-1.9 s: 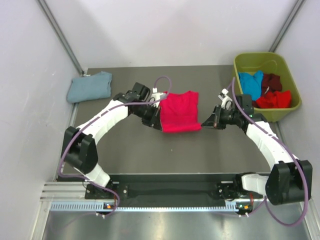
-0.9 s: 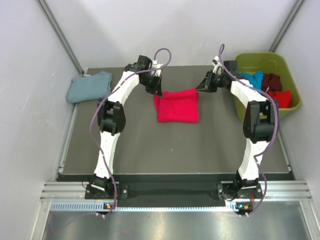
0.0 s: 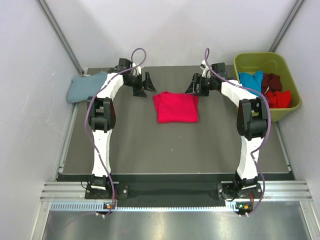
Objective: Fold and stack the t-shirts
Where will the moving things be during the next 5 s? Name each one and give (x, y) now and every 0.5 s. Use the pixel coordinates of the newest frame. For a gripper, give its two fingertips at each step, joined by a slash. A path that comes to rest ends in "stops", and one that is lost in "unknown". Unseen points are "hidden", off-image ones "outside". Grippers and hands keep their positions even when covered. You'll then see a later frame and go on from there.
crimson t-shirt: (177, 107) (177, 107) (180, 109) (174, 107) (147, 99) (123, 91) (106, 84) (101, 81) (96, 81) (94, 83) (92, 85)
robot's left gripper: (148, 96)/(157, 92) (154, 103)/(161, 98) (167, 106)/(169, 105) (163, 105)/(163, 105) (134, 94)/(135, 94) (110, 86)/(111, 86) (96, 76)/(97, 76) (88, 75)/(89, 75) (80, 74)/(81, 74) (75, 76)/(76, 76) (79, 82)/(80, 82)
robot's right gripper: (186, 93)/(193, 95) (184, 95)/(192, 97) (184, 96)/(191, 98) (184, 99)/(193, 100) (194, 90)/(203, 92) (194, 90)/(203, 92) (192, 90)/(201, 92) (190, 91)/(199, 92) (189, 91)/(199, 92) (189, 92)/(198, 93) (188, 94)/(198, 95)

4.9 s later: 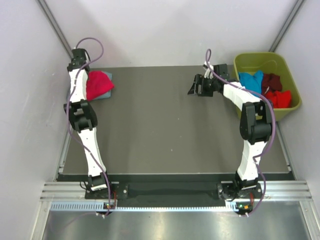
crimson t-shirt: (92, 85) (90, 84) (87, 82) (86, 82) (86, 82) (86, 82) (86, 82) (87, 82) (88, 84) stops
robot's left gripper: (79, 82)/(80, 82) (77, 80)/(78, 80) (73, 73)/(74, 73) (78, 69)/(92, 71) (94, 76)/(105, 78) (92, 86)/(103, 87) (96, 86)/(103, 86) (101, 87)/(101, 87) (106, 88)/(106, 88) (98, 86)/(109, 87) (92, 77)/(105, 77)
robot's right gripper: (188, 94)/(198, 95) (187, 96)/(197, 97) (187, 97)/(196, 98) (186, 98)/(196, 98) (186, 97)/(195, 98) (185, 97)/(195, 97) (184, 98)/(194, 99) (183, 98)/(193, 99) (182, 97)/(191, 98) (182, 97)/(191, 98) (185, 96)/(198, 96)

